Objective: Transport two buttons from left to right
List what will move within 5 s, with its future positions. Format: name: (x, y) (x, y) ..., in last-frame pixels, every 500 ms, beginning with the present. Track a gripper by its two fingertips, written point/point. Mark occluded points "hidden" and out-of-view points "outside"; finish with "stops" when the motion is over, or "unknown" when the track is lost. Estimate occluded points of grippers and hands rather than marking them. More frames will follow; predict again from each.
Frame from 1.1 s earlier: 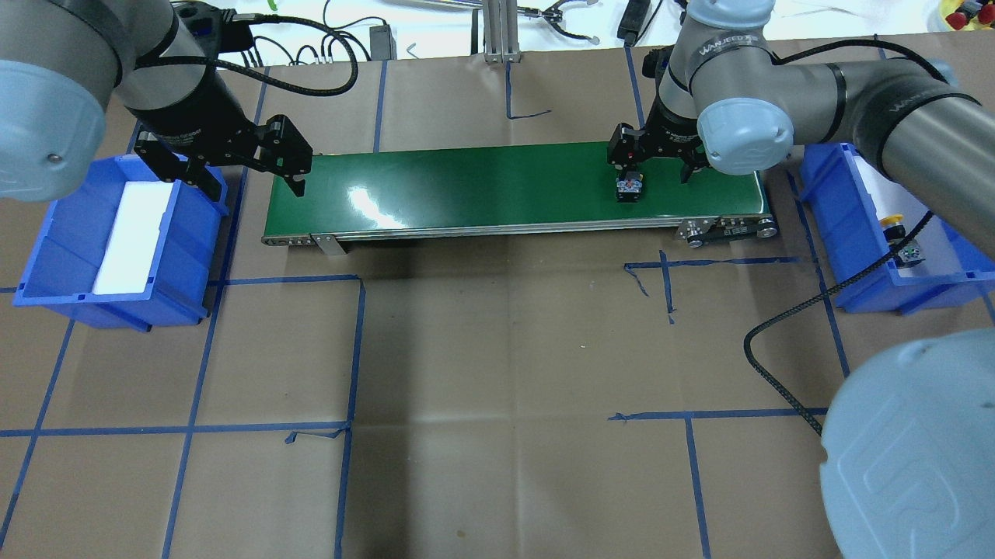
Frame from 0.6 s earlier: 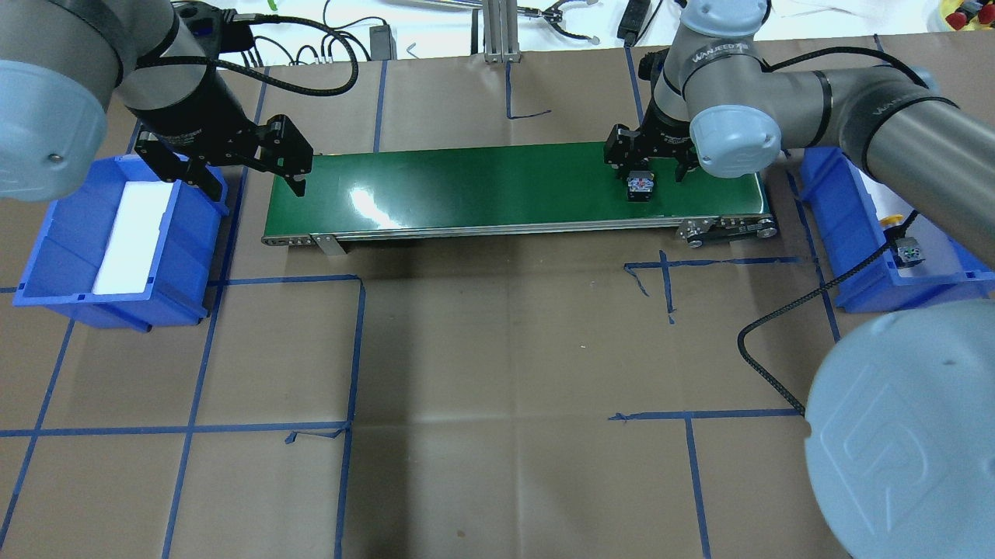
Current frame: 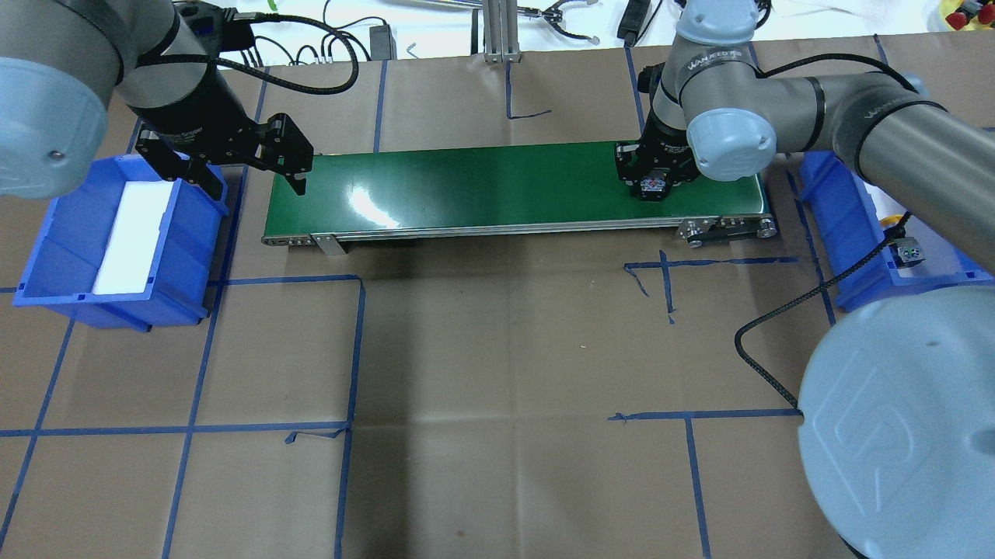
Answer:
red-capped push button: (653, 182) (669, 175) (720, 138) (841, 98) (893, 108) (912, 124) (897, 147) (883, 169) (878, 177) stops
robot's right gripper: (631, 189)/(667, 190) (651, 189)/(677, 188) (694, 150)/(721, 147) (823, 111)/(853, 106) (902, 126)/(932, 120) (903, 155)/(930, 149) (881, 179)/(904, 174) (873, 194)/(895, 188) (870, 198)/(893, 192) (866, 187)/(906, 179) (872, 170)/(926, 157)

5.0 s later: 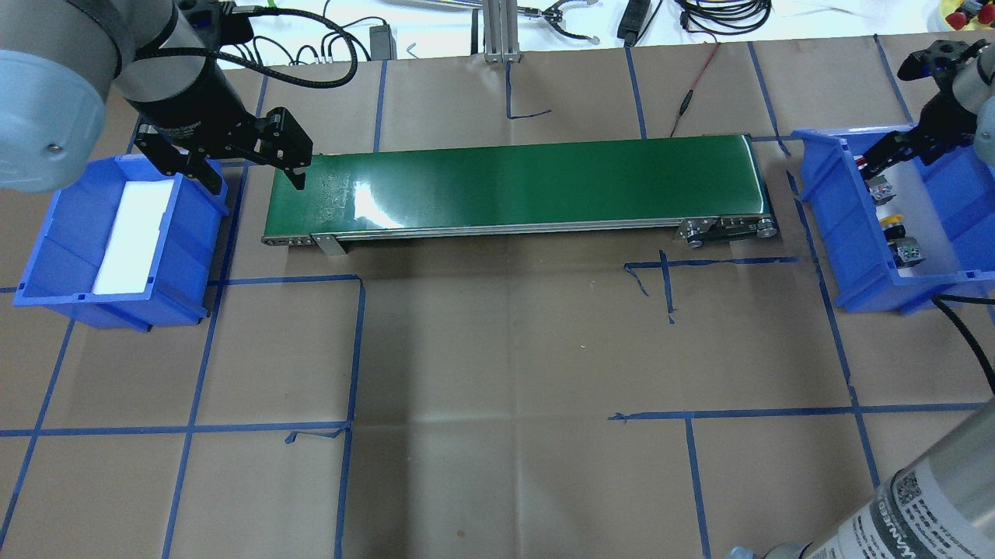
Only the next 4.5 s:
robot's right gripper: (870, 173)/(924, 160) (898, 137)/(959, 120) (888, 117)/(960, 101) (783, 113)/(865, 114) (688, 158)/(772, 155) (663, 183)/(746, 182) stops

